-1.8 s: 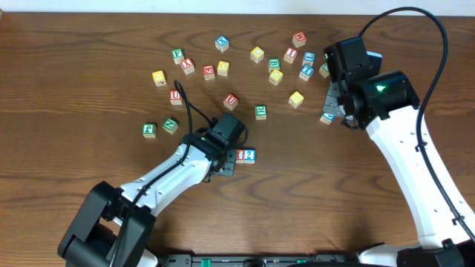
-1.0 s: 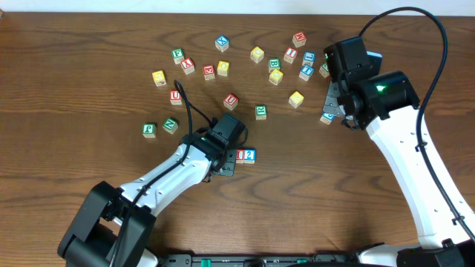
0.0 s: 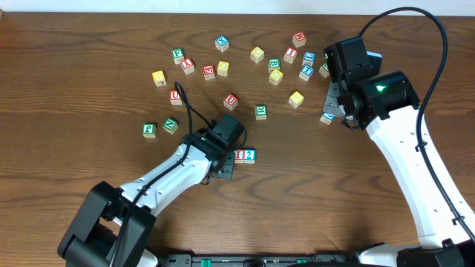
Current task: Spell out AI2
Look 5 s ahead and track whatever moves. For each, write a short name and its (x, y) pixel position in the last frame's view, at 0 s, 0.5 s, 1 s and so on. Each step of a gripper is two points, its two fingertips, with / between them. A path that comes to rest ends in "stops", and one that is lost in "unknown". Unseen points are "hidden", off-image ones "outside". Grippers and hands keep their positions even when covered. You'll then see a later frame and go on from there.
robot's left gripper: (216, 166)/(217, 166) (201, 156)/(202, 156) (172, 129)/(174, 129) (151, 131)/(188, 128) (151, 131)/(188, 128) (151, 131)/(188, 128) (145, 159)/(182, 157) (124, 181)/(160, 176) (121, 145)/(157, 146) (118, 140)/(157, 141) (133, 150)/(168, 152)
robot's right gripper: (349, 101)/(349, 101) (349, 99)/(349, 99) (341, 99)/(341, 99) (334, 93)/(381, 101) stops

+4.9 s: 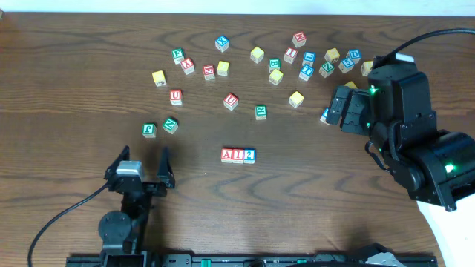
robot's left gripper: (129, 147)/(165, 149) (134, 150)/(169, 153) (135, 150)/(170, 153) stops
robot's right gripper: (335, 93)/(384, 101) (335, 93)/(384, 101) (335, 93)/(384, 101) (335, 93)/(384, 101) (335, 93)/(384, 101) (331, 65)/(381, 64) (328, 131)/(374, 120) (328, 152)/(370, 140) (333, 155)/(374, 147) stops

